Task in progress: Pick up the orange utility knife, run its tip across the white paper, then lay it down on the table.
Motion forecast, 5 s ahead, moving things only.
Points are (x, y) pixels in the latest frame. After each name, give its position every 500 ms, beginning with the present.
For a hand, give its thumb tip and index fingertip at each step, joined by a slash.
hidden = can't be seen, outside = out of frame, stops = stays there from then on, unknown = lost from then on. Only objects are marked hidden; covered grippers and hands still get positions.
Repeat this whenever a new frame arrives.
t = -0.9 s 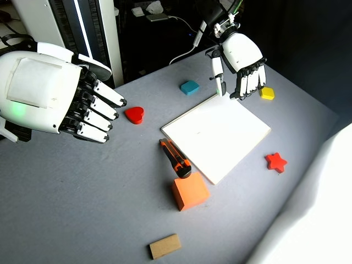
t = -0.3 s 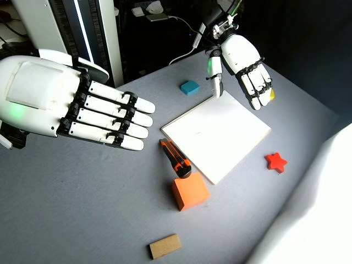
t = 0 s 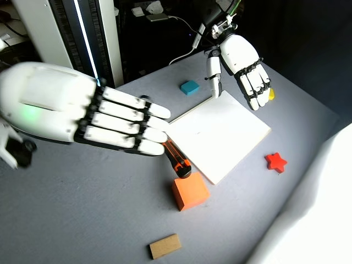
orange cube: (191, 191) (191, 191) (191, 191) (191, 191) (191, 191) (191, 191) (191, 192) (191, 193) (188, 197) stops
left robot hand: (114, 99)/(169, 114) (141, 120)/(179, 124) (155, 133)/(183, 133) (163, 140)/(192, 138) (170, 146)/(200, 142) (172, 147)/(202, 144) (171, 150)/(197, 150) (171, 152)/(188, 156) (170, 152)/(180, 155) (193, 151)/(202, 154) (214, 134)/(223, 137)
right robot hand: (216, 98)/(255, 109) (213, 98)/(251, 110) (211, 98)/(248, 111) (210, 99)/(247, 112) (210, 99)/(247, 112) (207, 100)/(244, 114) stops

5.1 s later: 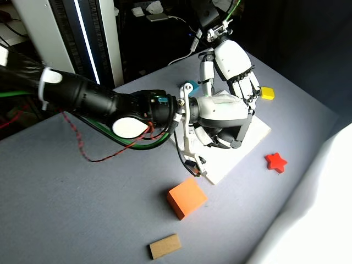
orange cube: (187, 199) (187, 199) (187, 199) (185, 202) (183, 206) stops
left robot hand: (220, 127)/(229, 130) (218, 128)/(228, 131) (214, 126)/(223, 128) (208, 129)/(217, 131) (201, 136)/(210, 137) (189, 139)/(198, 142) (174, 141)/(184, 146) (160, 144)/(169, 149) (152, 148)/(163, 152) (153, 149)/(173, 153) (146, 141)/(169, 152)
right robot hand: (208, 101)/(244, 116) (218, 104)/(253, 118) (229, 103)/(264, 115) (232, 102)/(267, 114) (231, 102)/(266, 113) (229, 102)/(264, 114) (227, 102)/(262, 115) (225, 102)/(260, 115) (202, 104)/(235, 122) (189, 103)/(223, 125) (186, 102)/(217, 122)

